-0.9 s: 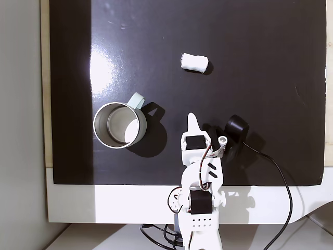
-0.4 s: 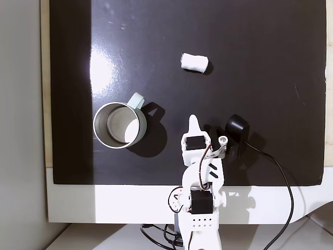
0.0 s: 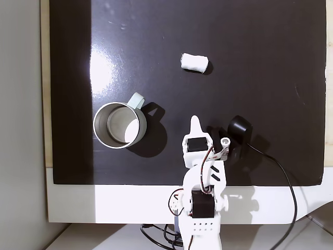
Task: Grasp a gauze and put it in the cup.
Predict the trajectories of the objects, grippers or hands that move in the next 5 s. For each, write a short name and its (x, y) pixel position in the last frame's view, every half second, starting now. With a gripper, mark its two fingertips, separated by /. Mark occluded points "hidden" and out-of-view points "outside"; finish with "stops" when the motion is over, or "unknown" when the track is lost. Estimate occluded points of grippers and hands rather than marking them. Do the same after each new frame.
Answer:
gripper: (198, 116)/(198, 116) (195, 94)/(197, 85) (191, 86)/(195, 57) (194, 85)/(198, 59) (195, 77)/(199, 52) (194, 74)/(197, 55) (192, 77)/(193, 73) (194, 76)/(195, 71) (147, 94)/(146, 90) (130, 122)/(127, 118) (126, 123)/(122, 119)

